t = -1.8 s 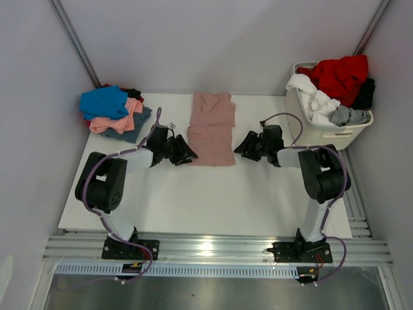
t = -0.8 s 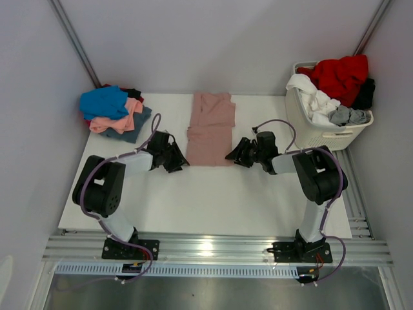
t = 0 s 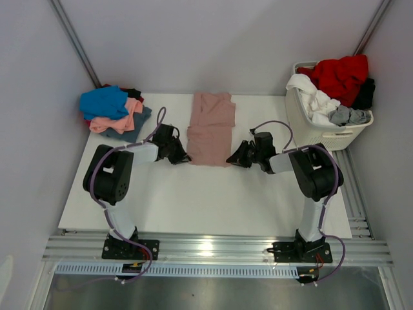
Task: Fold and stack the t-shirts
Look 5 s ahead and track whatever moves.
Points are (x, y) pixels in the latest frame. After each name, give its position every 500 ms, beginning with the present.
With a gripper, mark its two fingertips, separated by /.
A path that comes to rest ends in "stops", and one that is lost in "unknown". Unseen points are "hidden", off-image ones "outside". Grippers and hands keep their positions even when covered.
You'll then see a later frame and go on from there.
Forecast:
dusty pink printed t-shirt: (212, 130) (209, 135) (211, 148) (212, 162) (213, 168) (215, 162) (215, 152) (215, 143) (216, 136) stops
robot's left gripper: (190, 160)/(190, 160) (187, 166)/(187, 166) (185, 193)/(185, 193) (180, 207)/(180, 207) (185, 181)/(185, 181) (193, 155)/(193, 155) (193, 140)/(193, 140) (194, 122)/(194, 122) (198, 121)/(198, 121) (188, 121)/(194, 116) (193, 116)/(198, 112)
robot's right gripper: (227, 161)/(228, 161) (229, 166)/(229, 166) (236, 181)/(236, 181) (245, 195)/(245, 195) (241, 176)/(241, 176) (238, 152)/(238, 152) (239, 136)/(239, 136) (237, 121)/(237, 121) (233, 116)/(233, 117) (230, 117)/(237, 119) (229, 106)/(233, 107)

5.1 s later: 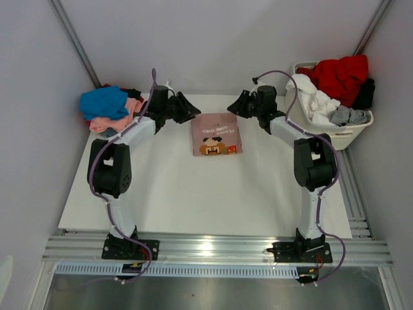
robot's left gripper: (196, 117)/(201, 113) (213, 131)/(215, 129) (193, 126)/(196, 123) (188, 125)/(191, 121) (191, 125)/(194, 122) (187, 134)/(191, 132) (186, 136)/(190, 134) (185, 139)/(189, 137) (184, 139)/(188, 137) (184, 137)/(188, 134) (187, 135)/(192, 133)
robot's right gripper: (228, 109)/(231, 110) (216, 129)/(216, 129) (223, 127)/(223, 127) (231, 121)/(234, 121) (213, 126)/(217, 127) (208, 141)/(211, 143) (201, 133)/(204, 135) (201, 149)/(202, 151) (194, 163)/(197, 165) (214, 187)/(218, 188) (212, 182)/(219, 184)

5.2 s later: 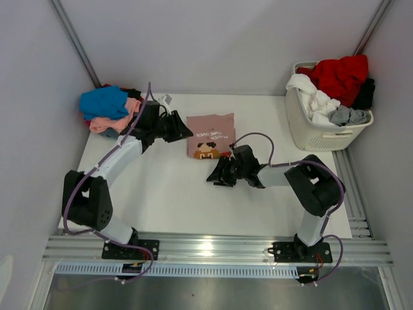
dusty pink printed t-shirt: (211, 136) (211, 136) (211, 136) (218, 150) (238, 154) (241, 149) stops
robot's left gripper: (187, 136)/(193, 134) (164, 129)/(173, 128) (161, 135)/(170, 134) (165, 137)/(173, 136) (185, 139)/(193, 139) (204, 143)/(212, 143) (210, 151)/(216, 149) (209, 158)/(221, 150) (216, 160)/(228, 153) (219, 160)/(233, 154) (213, 159)/(230, 154)
robot's right gripper: (208, 179)/(215, 182) (217, 154)/(224, 158) (223, 150)/(223, 150) (237, 167)/(237, 167) (269, 152)/(270, 152) (249, 134)/(268, 140) (258, 146)/(277, 153) (257, 152)/(276, 158) (258, 149)/(277, 156) (260, 147)/(279, 154) (260, 150)/(279, 157)

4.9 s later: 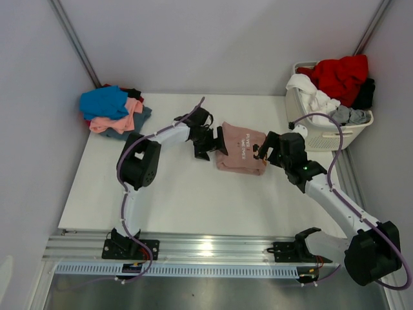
dusty pink printed t-shirt: (241, 149) (241, 149) (248, 152) (216, 155) (185, 135) (182, 132) (192, 137) (213, 168) (211, 171) (212, 171) (219, 171)
robot's left gripper: (211, 160)/(227, 155) (219, 161)/(236, 157) (234, 166)/(235, 165) (205, 169)/(205, 169) (176, 146)/(176, 146) (173, 147)/(173, 147) (189, 154)/(189, 154) (197, 188)/(202, 186) (184, 187)/(202, 179) (186, 175)/(201, 164) (202, 175)/(216, 167)
robot's right gripper: (260, 149)/(279, 156) (260, 146)/(279, 154) (261, 146)/(280, 153) (257, 148)/(276, 155) (255, 148)/(273, 155) (253, 147)/(271, 154) (252, 146)/(270, 153) (249, 142)/(267, 148) (245, 144)/(263, 150) stops

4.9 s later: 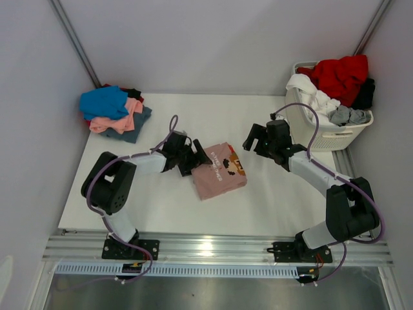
dusty pink printed t-shirt: (217, 171) (229, 172) (235, 173) (238, 173) (238, 175) (228, 172) (200, 139) (186, 130) (169, 113) (126, 94) (108, 93)
robot's left gripper: (197, 173)/(211, 164) (207, 178)/(220, 170) (215, 180)/(227, 174) (220, 181)/(231, 174) (228, 181)/(228, 181) (215, 177)/(216, 177) (190, 137)/(190, 137) (174, 127)/(175, 126) (167, 109)/(168, 109) (131, 80)/(131, 80) (90, 96)/(90, 96)
robot's right gripper: (244, 145)/(262, 150) (245, 152)/(263, 158) (241, 160)/(258, 166) (237, 159)/(254, 166) (235, 159)/(251, 166) (234, 159)/(250, 166) (238, 150)/(254, 156) (243, 153)/(260, 158) (242, 155)/(260, 160) (241, 159)/(259, 164) (233, 168)/(252, 171)

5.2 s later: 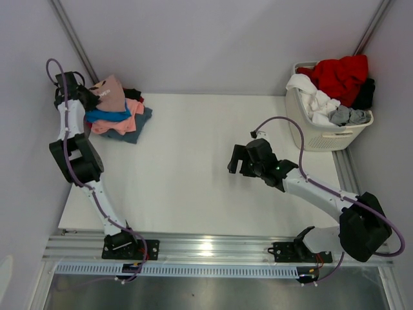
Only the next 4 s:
dusty pink printed t-shirt: (106, 94) (122, 106) (125, 112) (117, 104) (117, 101) (117, 103) (115, 104) (112, 102) (112, 102)
robot's left gripper: (101, 103)/(101, 103) (124, 124)/(125, 122) (119, 120)/(122, 117) (105, 109)/(107, 106) (103, 112)/(111, 101) (90, 99)/(102, 83) (121, 83)/(142, 79) (132, 116)/(156, 118) (125, 136)/(149, 133)
robot's right gripper: (229, 166)/(248, 169) (225, 162)/(244, 164) (225, 157)/(245, 158) (231, 162)/(251, 163) (231, 163)/(252, 165) (231, 167)/(251, 168) (233, 160)/(255, 159) (247, 139)/(271, 138) (250, 140)/(274, 138)

